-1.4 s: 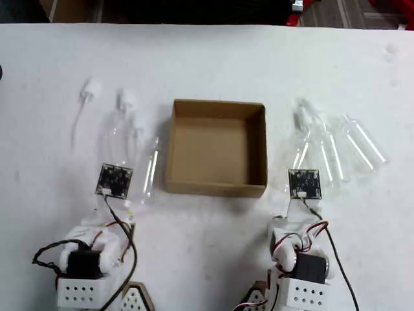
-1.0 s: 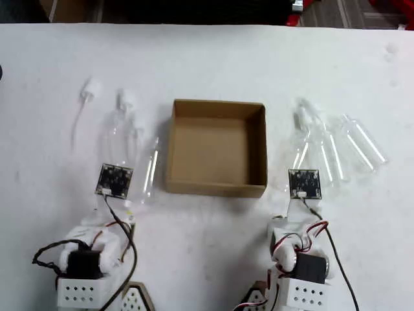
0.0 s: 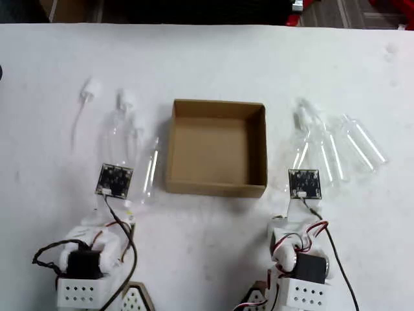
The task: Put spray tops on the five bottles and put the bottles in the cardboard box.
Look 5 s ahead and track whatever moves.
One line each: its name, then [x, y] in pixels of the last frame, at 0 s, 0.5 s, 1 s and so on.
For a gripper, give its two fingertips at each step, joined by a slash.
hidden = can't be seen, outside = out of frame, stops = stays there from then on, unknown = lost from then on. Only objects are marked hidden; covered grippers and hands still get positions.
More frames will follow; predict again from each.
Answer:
left gripper: [121, 192]/[128, 194] [121, 192]/[128, 194] [121, 192]/[128, 194] [115, 189]/[122, 192] [93, 173]/[102, 176] [85, 132]/[102, 136] [91, 101]/[113, 99] [97, 105]/[119, 103] [102, 114]/[124, 113] [104, 116]/[125, 116] [102, 112]/[124, 111]
right gripper: [291, 192]/[298, 192] [285, 192]/[292, 192] [279, 192]/[286, 191] [283, 192]/[290, 191] stops

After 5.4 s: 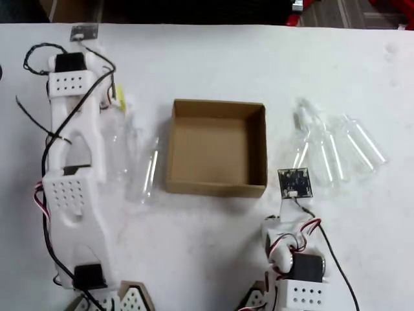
clear plastic bottle: [115, 147] [117, 150] [112, 150] [120, 123] [127, 94] [152, 100] [177, 107] [194, 112] [191, 113] stops
left gripper: [100, 109]/[123, 108] [105, 122]/[127, 122] [107, 128]/[118, 128] [117, 94]/[129, 94] [125, 51]/[140, 49] [150, 56]/[164, 56] [175, 61]/[188, 63] [199, 75]/[210, 78] [195, 79]/[206, 82] [190, 76]/[200, 79] [188, 73]/[203, 77]

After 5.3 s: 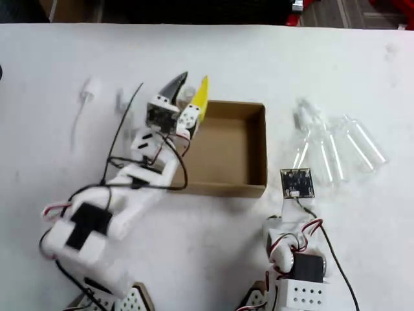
left gripper: [188, 71]/[207, 76] [157, 77]/[179, 81] [124, 115]/[149, 117] [126, 119]/[150, 121] [128, 123]/[155, 126] [132, 127]/[163, 131] [135, 131]/[170, 135] [131, 134]/[164, 139] [124, 138]/[153, 142] [136, 137]/[165, 142] [138, 144]/[166, 148]

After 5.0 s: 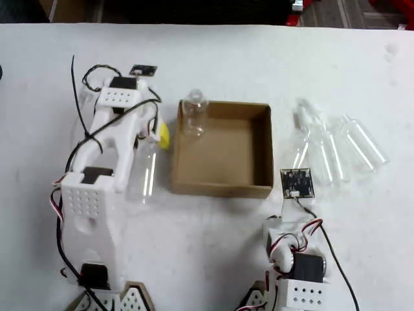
clear plastic bottle: [142, 169] [137, 171] [133, 163] [136, 137] [164, 139] [194, 139] [192, 154] [191, 162] [191, 163] [194, 163] [195, 163]
left gripper: [138, 144]/[166, 148] [139, 147]/[153, 150] [131, 136]/[142, 139] [136, 98]/[150, 100] [158, 91]/[171, 92] [190, 96]/[201, 98] [192, 119]/[202, 122] [190, 134]/[200, 136] [190, 135]/[201, 138] [190, 132]/[206, 137] [180, 129]/[199, 137]

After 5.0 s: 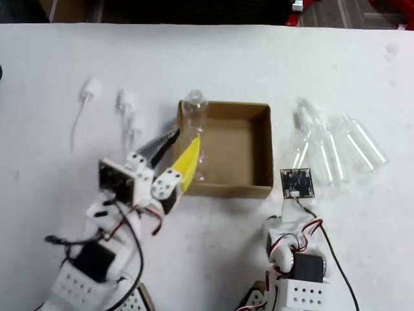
clear plastic bottle: [293, 162] [293, 162] [293, 162] [293, 162] [293, 162] [293, 162] [293, 162] [293, 163] [294, 163] [294, 153] [286, 133]
left gripper: [180, 129]/[199, 137] [111, 146]/[133, 147] [105, 181]/[124, 178] [113, 185]/[133, 185] [116, 184]/[135, 184] [117, 183]/[136, 184] [119, 183]/[137, 185] [119, 183]/[137, 185] [119, 183]/[137, 185] [120, 183]/[138, 185] [123, 183]/[141, 186]
right gripper: [285, 192]/[292, 191] [285, 192]/[292, 191] [285, 192]/[292, 191] [301, 164]/[309, 165] [340, 149]/[348, 151] [322, 130]/[335, 132] [299, 124]/[319, 126] [293, 133]/[312, 136] [295, 139]/[309, 142] [297, 122]/[311, 125] [286, 95]/[300, 96]

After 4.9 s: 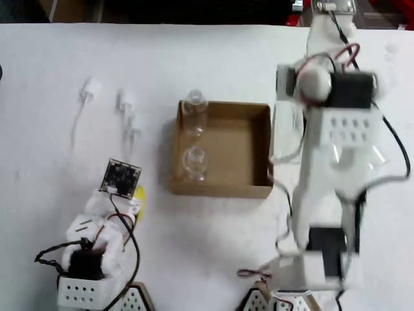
clear plastic bottle: [289, 129] [278, 147] [249, 125] [240, 126] [235, 134] [231, 137] stops
right gripper: [288, 94]/[301, 95] [278, 101]/[292, 100] [237, 88]/[252, 85] [229, 97]/[244, 94] [226, 110]/[241, 107] [223, 114]/[237, 111] [221, 113]/[236, 109] [231, 109]/[252, 103] [300, 90]/[327, 94] [324, 93]/[353, 100] [318, 110]/[346, 116]

